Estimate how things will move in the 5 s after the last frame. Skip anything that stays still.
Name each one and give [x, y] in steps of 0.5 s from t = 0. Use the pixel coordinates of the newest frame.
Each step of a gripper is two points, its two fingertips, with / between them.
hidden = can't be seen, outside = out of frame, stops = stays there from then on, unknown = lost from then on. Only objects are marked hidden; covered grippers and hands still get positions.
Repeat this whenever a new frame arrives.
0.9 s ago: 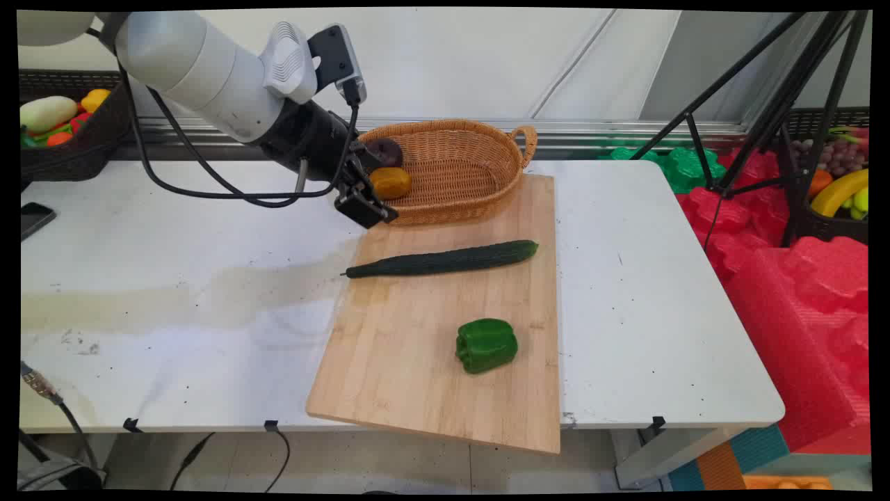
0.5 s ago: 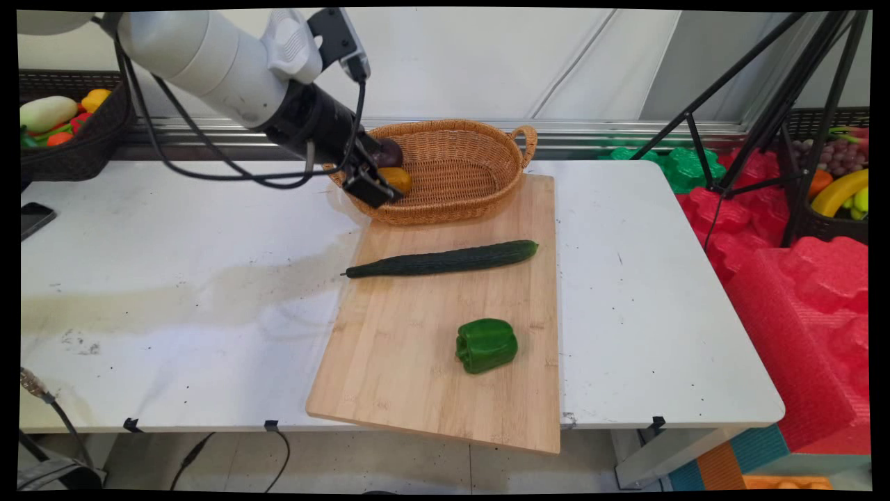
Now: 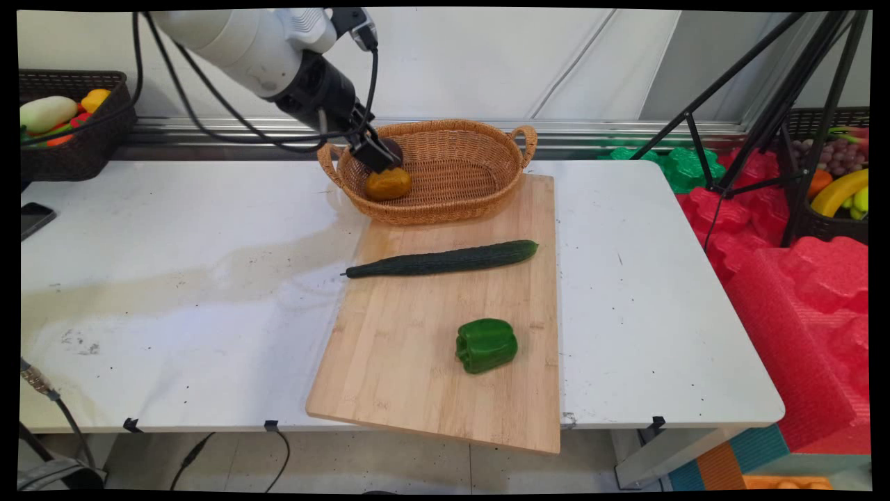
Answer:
yellow-brown oval fruit: [388, 184] [388, 184] [388, 184] [388, 184] [388, 184] [390, 183] [395, 170] [406, 169] [416, 191] [416, 235] [414, 260]
black robot gripper: [382, 171]/[399, 161] [379, 162]/[390, 155] [387, 176]/[389, 165] [397, 190]/[389, 174] [401, 195]/[391, 176] [399, 195]/[390, 177] [402, 182]/[395, 164] [407, 187]/[404, 166] [410, 215]/[412, 191] [406, 261]/[412, 236] [403, 287]/[410, 262]

